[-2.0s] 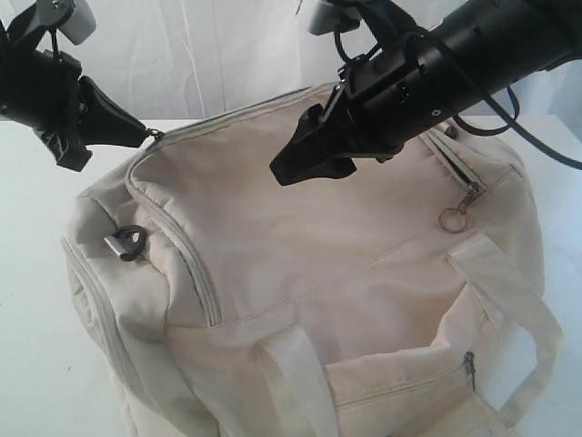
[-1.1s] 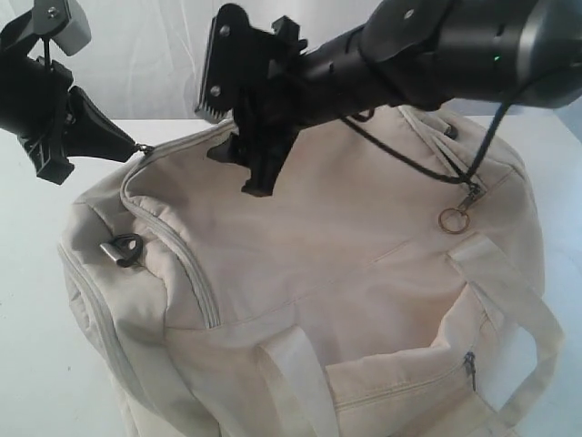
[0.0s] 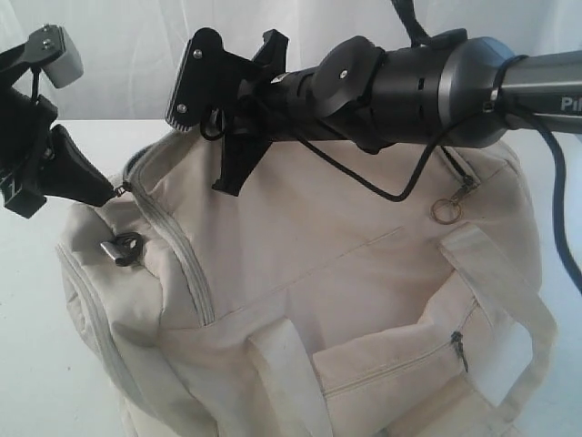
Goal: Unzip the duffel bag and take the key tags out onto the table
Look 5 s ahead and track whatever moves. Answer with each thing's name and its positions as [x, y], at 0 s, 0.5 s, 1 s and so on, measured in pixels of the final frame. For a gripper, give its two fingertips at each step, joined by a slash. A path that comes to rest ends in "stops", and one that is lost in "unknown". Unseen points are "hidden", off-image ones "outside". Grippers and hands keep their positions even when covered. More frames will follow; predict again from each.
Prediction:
robot's left gripper: [109, 197]/[110, 200] [114, 196]/[115, 199] [136, 236]/[138, 239] [123, 253]/[124, 256] [124, 253]/[125, 257] [124, 253]/[125, 257] [125, 253]/[126, 257] [127, 254]/[128, 258] stops
robot's right gripper: [215, 118]/[215, 116] [225, 114]/[226, 112] [223, 121]/[224, 120] [235, 148]/[261, 109] [207, 133]/[244, 113] [155, 150]/[214, 148] [143, 148]/[199, 161] [161, 179]/[190, 178] [191, 119]/[203, 102] [178, 184]/[164, 136] [152, 212]/[136, 156]

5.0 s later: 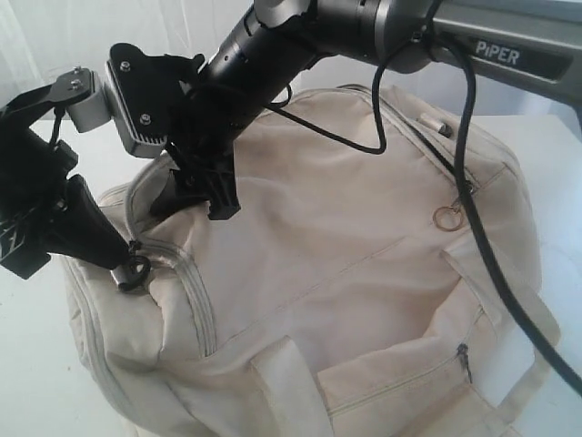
robot's left gripper: [126, 259]/[127, 262] [125, 260]/[126, 263] [136, 259]/[137, 262] [161, 296]/[162, 298] [160, 293]/[172, 324] [112, 238]/[121, 241] [112, 240]/[118, 241] [119, 237]/[124, 238] [120, 237]/[125, 238] [122, 234]/[127, 235] [124, 231]/[129, 232]
robot's right gripper: [152, 212]/[136, 156] [150, 186]/[149, 184] [163, 146]/[163, 144] [187, 125]/[188, 123] [196, 101]/[197, 99] [231, 117]/[232, 115] [290, 310]/[292, 306] outside outside [282, 261]/[340, 205] [368, 254]/[433, 205]

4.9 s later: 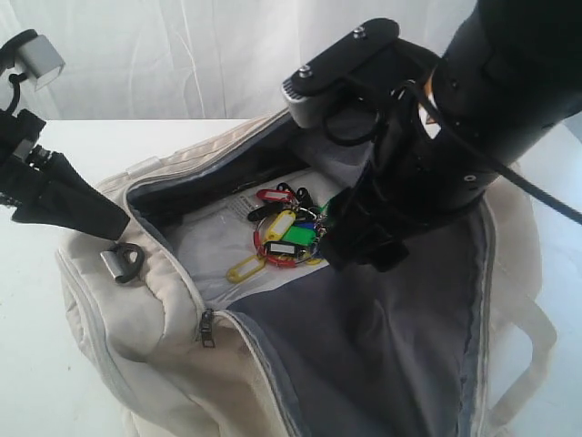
ring of colourful key tags: [296, 232] [296, 232] [296, 232] [296, 232] [296, 232] [296, 232] [296, 232] [296, 232] [296, 233] [279, 200] [257, 159]
robot's left gripper: [124, 231]/[129, 232] [125, 231]/[130, 232] [124, 235]/[129, 236] [124, 235]/[129, 236] [125, 233]/[130, 234] [139, 218]/[143, 219] [190, 166]/[191, 168] [259, 163]/[261, 165] [300, 220]/[324, 260] [315, 227]/[327, 243] [300, 141]/[314, 159]
robot's right gripper: [345, 252]/[407, 202] [393, 167]/[475, 123] [435, 215]/[492, 189] [540, 257]/[544, 256] [573, 397]/outside outside outside outside outside stops

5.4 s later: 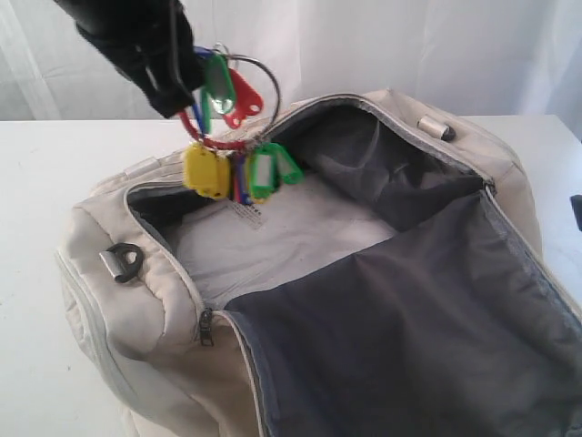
ring of colourful key tags: [239, 127] [150, 167] [62, 207] [58, 239] [58, 272] [51, 263] stops
robot's left gripper: [191, 64]/[209, 87] outside/[56, 28] outside [21, 200]/[47, 211] outside/[0, 213] outside outside outside outside outside outside

